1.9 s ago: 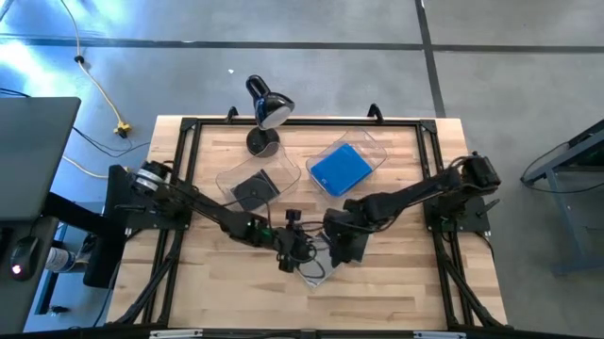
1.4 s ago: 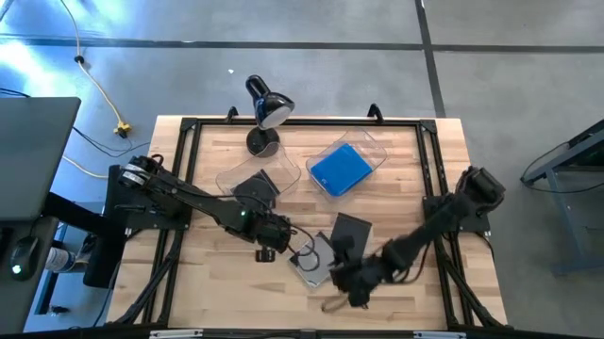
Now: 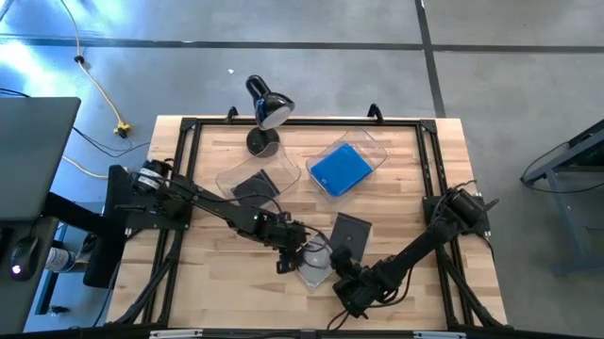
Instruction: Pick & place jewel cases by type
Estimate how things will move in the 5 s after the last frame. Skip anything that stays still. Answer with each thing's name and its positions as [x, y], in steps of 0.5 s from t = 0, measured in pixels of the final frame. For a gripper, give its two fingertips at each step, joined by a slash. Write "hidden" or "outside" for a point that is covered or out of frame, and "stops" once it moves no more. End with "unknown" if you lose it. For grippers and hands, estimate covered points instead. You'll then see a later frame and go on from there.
clear jewel case with dark tray: [315, 261] [314, 260] [314, 259] [314, 256] [311, 256] [307, 249] [306, 245] [306, 245] [306, 244] [301, 244] [285, 226]
robot's left gripper: [298, 241]/[299, 255] [303, 237]/[305, 250] [307, 240]/[308, 253] [310, 244]/[311, 256] [312, 244]/[312, 256] [311, 245]/[312, 257] [301, 237]/[300, 250] [289, 225]/[289, 238] [281, 221]/[282, 234] [269, 215]/[269, 228] [257, 205]/[257, 218]
robot's right gripper: [336, 272]/[332, 265] [334, 268]/[331, 261] [333, 258]/[329, 252] [328, 246]/[325, 241] [326, 254]/[324, 250] [322, 244]/[321, 243] [321, 243]/[321, 242] [321, 244]/[320, 242] [320, 243]/[320, 242] [316, 241]/[316, 240] [300, 224]/[299, 224]

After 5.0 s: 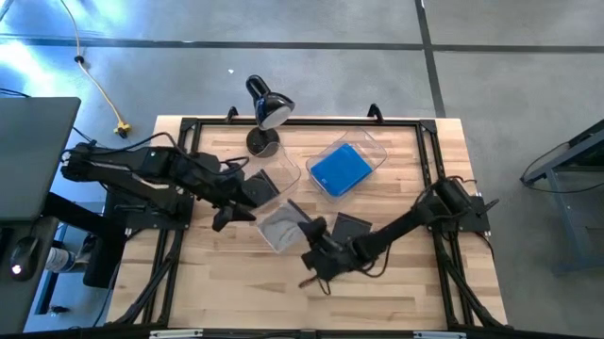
clear jewel case with dark tray: [285, 226] [269, 195] [265, 190] [260, 189] [258, 192] [258, 191] [258, 190] [258, 194] [258, 198] [262, 200] [265, 199]
clear plastic bin: [259, 178] [259, 178] [259, 178] [259, 178] [259, 178] [259, 178] [259, 178] [264, 182] [266, 185] [268, 189] [270, 190]
black jewel case: [256, 191] [256, 191] [256, 191] [256, 191] [256, 191] [256, 191] [256, 191] [260, 194] [262, 195] stops
robot's right gripper: [300, 224]/[299, 224] [282, 192]/[282, 192] [281, 185]/[281, 184] [272, 184]/[272, 183] [269, 188]/[269, 187] [267, 185]/[267, 183] [268, 187]/[267, 182] [267, 203]/[265, 197] [268, 203]/[267, 197] [267, 214]/[265, 208] [265, 218]/[263, 210]

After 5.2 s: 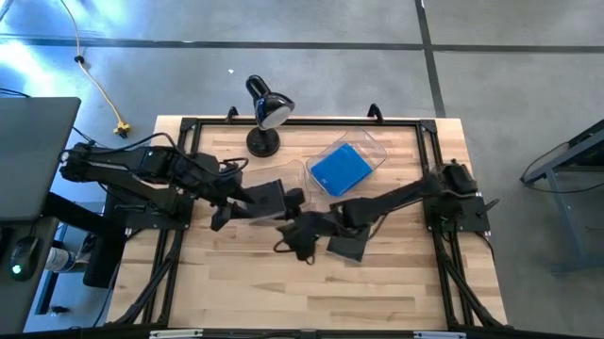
black jewel case: [349, 237] [349, 237] [349, 237] [349, 237] [349, 237] [338, 244] [321, 256] [320, 257] [320, 257] [324, 255] [327, 254]
robot's left gripper: [255, 201]/[254, 215] [259, 216]/[258, 231] [270, 219]/[271, 235] [279, 220]/[284, 235] [302, 237]/[306, 251] [312, 237]/[315, 250] [307, 245]/[309, 259] [287, 272]/[282, 284] [295, 270]/[294, 271] [302, 261]/[302, 261] [307, 255]/[307, 255]
robot's right gripper: [275, 226]/[274, 218] [326, 244]/[324, 236] [348, 247]/[348, 240] [368, 247]/[366, 240] [369, 246]/[366, 240] [355, 261]/[351, 254] [325, 273]/[323, 265] [336, 253]/[339, 246] [340, 249]/[344, 245] stops

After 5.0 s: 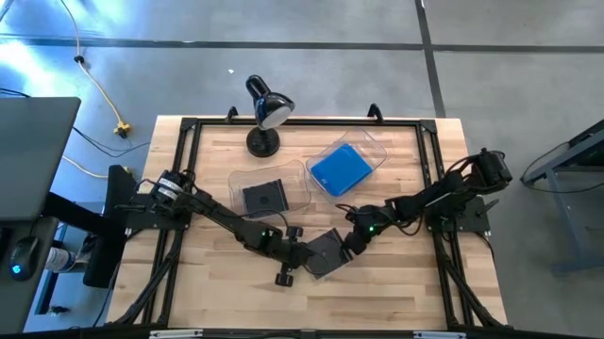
black jewel case: [327, 254] [327, 256] [324, 250] [327, 252] [329, 254] [333, 261] [336, 267] stops
robot's left gripper: [307, 255]/[307, 255] [305, 255]/[305, 255] [306, 254]/[306, 254] [308, 257]/[308, 257] [309, 258]/[309, 258] [301, 268]/[300, 274] [291, 260]/[290, 266] [302, 261]/[301, 267] [299, 258]/[298, 264] [314, 253]/[316, 264] [316, 253]/[320, 263]

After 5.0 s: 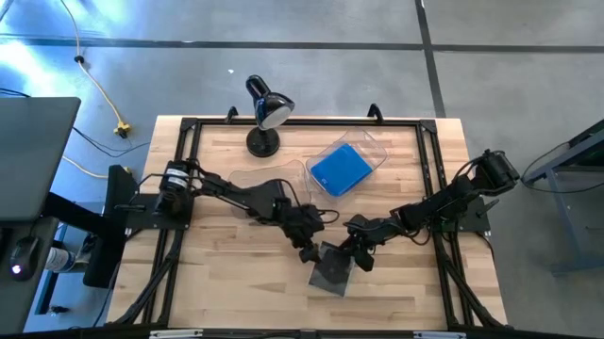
black jewel case: [332, 269] [331, 270] [329, 273] [329, 276] [323, 284] [323, 286] [322, 275] [315, 251] [304, 243] [294, 211] [287, 191]
robot's left gripper: [316, 253]/[320, 263] [324, 257]/[326, 266] [322, 261]/[323, 264] [322, 267]/[322, 268] [315, 275]/[315, 276] [315, 277]/[314, 277] [315, 267]/[315, 268] [314, 237]/[313, 238] [303, 234]/[303, 234] [290, 195]/[290, 197] [282, 182]/[283, 183]
robot's right gripper: [339, 255]/[339, 249] [339, 255]/[339, 250] [335, 257]/[335, 251] [334, 261]/[333, 255] [334, 261]/[330, 256] [335, 259]/[331, 255] [336, 259]/[331, 255] [351, 253]/[344, 247] [357, 238]/[352, 230] stops

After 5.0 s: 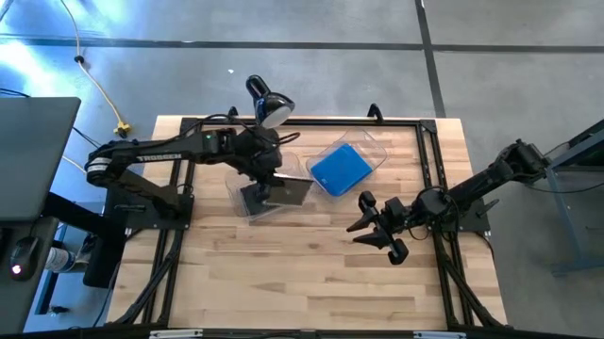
clear jewel case with dark tray: [263, 196] [254, 188] stops
black jewel case: [288, 191] [275, 182] [266, 183] [256, 184] [248, 186] stops
clear plastic bin: [267, 186] [258, 179] stops
black jewel case: [263, 196] [254, 188] stops
robot's left gripper: [284, 184]/[284, 185] [269, 177]/[269, 178] [244, 162]/[244, 163] [250, 176]/[250, 177] [251, 174]/[251, 179] [250, 159]/[250, 167] [245, 163]/[248, 170] [225, 164]/[227, 174] [230, 187]/[230, 196] [230, 190]/[230, 200] [232, 196]/[231, 206]
robot's right gripper: [353, 240]/[349, 232] [353, 241]/[348, 232] [351, 239]/[346, 231] [345, 236]/[342, 228] [344, 233]/[341, 225] [344, 233]/[341, 225] [344, 233]/[341, 225] [353, 230]/[350, 221] [355, 216]/[355, 207] [375, 206]/[373, 198] [383, 205]/[382, 197]

